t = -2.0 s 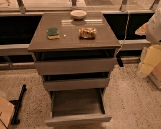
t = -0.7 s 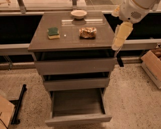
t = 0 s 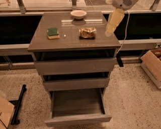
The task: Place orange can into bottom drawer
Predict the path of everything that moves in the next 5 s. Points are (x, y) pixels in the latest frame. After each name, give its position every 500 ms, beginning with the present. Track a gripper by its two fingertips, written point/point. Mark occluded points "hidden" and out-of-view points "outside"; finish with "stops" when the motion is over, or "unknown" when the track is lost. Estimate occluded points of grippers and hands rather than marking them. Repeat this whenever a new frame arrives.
robot gripper: (108, 35)/(106, 3) (99, 36)/(101, 11) (90, 37)/(94, 17) (84, 39)/(88, 23) (81, 42)/(85, 26) (82, 43)/(86, 29) (82, 41)/(85, 33) stops

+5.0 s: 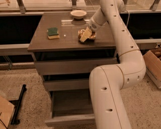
orange can: (87, 35) (87, 34) (87, 33) (89, 31) (89, 31) (89, 32) (90, 31) (88, 31) (90, 29) (94, 28) (98, 28)
robot gripper: (81, 41)/(85, 34) (82, 41)/(85, 33) (82, 41)/(86, 31) (84, 40)/(89, 26) (87, 38)/(91, 23) (87, 40)/(91, 26) (86, 42)/(91, 29) (88, 37)/(91, 30) (91, 35)/(93, 28) (95, 33)/(97, 27) (99, 33)/(101, 26)

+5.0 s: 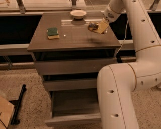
orange can: (98, 28) (95, 28) (95, 31) (98, 33) (102, 33) (107, 33) (111, 39) (111, 51) (111, 64) (109, 74) (105, 77)
robot gripper: (99, 33)/(101, 26) (97, 33)/(99, 26) (97, 36)/(98, 29) (101, 38)/(101, 31) (106, 38)/(106, 30) (111, 39)/(110, 30) (116, 45)/(115, 36) (116, 57)/(114, 49) (115, 69)/(113, 61) (113, 79)/(112, 71) (109, 82)/(108, 74)

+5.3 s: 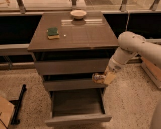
orange can: (102, 79) (97, 83) (93, 88) (92, 89) (90, 92) (89, 96) (87, 99) (86, 102) (84, 105) (85, 106) (86, 106)
robot gripper: (106, 84)/(105, 76) (101, 88)/(100, 81) (95, 93)/(95, 86) (95, 94)/(95, 87) (93, 97)/(93, 91) (91, 101)/(91, 95) (89, 103)/(90, 98) (87, 106)/(88, 101) (86, 108)/(87, 103) (85, 110)/(86, 105) (86, 110)/(87, 105)

